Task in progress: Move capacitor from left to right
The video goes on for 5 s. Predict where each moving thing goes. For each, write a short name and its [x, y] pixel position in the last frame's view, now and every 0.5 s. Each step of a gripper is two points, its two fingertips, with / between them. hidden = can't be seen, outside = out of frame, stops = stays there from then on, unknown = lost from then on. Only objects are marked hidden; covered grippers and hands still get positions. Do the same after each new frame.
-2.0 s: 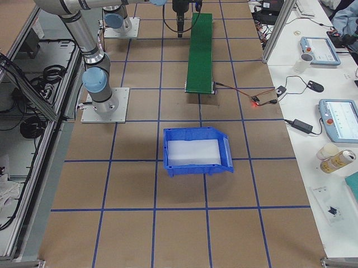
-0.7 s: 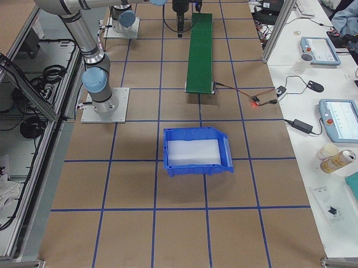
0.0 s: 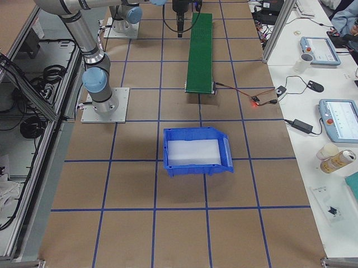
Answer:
small black cylindrical capacitor: hidden hidden hidden hidden hidden hidden hidden hidden [204, 7] [204, 13] [203, 17]
robot's left gripper: outside outside outside outside/[181, 1] outside/[180, 1] outside outside outside/[201, 0] [201, 8]/[201, 10] [201, 13]/[201, 15] [201, 13]/[201, 16]

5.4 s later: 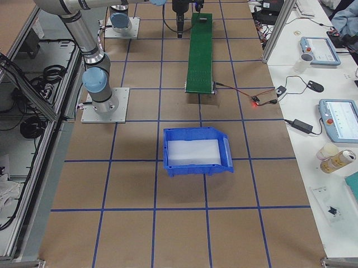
robot's left gripper: [201, 3]/[202, 9] outside outside outside outside stops
robot's right gripper: [180, 27]/[180, 38] [180, 27]/[180, 38] [181, 29]/[181, 39] [190, 48]/[191, 58] [197, 61]/[198, 73] [198, 62]/[198, 75] stops

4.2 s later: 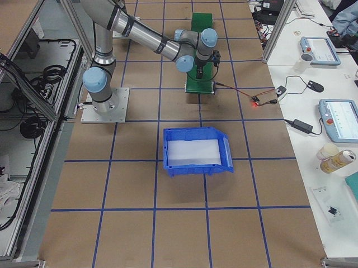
small black cylindrical capacitor: hidden hidden hidden hidden hidden hidden [201, 78] [204, 81] [209, 89] [206, 112] [203, 136]
robot's right gripper: [197, 65]/[197, 77] [197, 65]/[197, 77] [198, 62]/[197, 75] [198, 60]/[198, 72] [198, 63]/[198, 75] [198, 66]/[198, 77] [198, 72]/[199, 80] [202, 76]/[202, 80] [208, 87]/[208, 91] [206, 117]/[208, 122] [201, 141]/[204, 146]

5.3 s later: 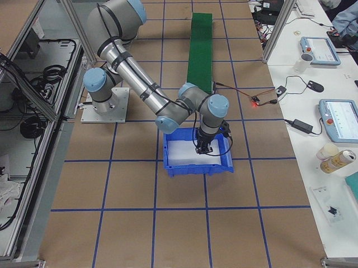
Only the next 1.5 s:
small black cylindrical capacitor: [201, 151] [199, 154] [196, 157] [194, 159]
robot's right gripper: [198, 148]/[201, 153] [196, 135]/[203, 149] [195, 88]/[201, 102] [193, 58]/[197, 70]

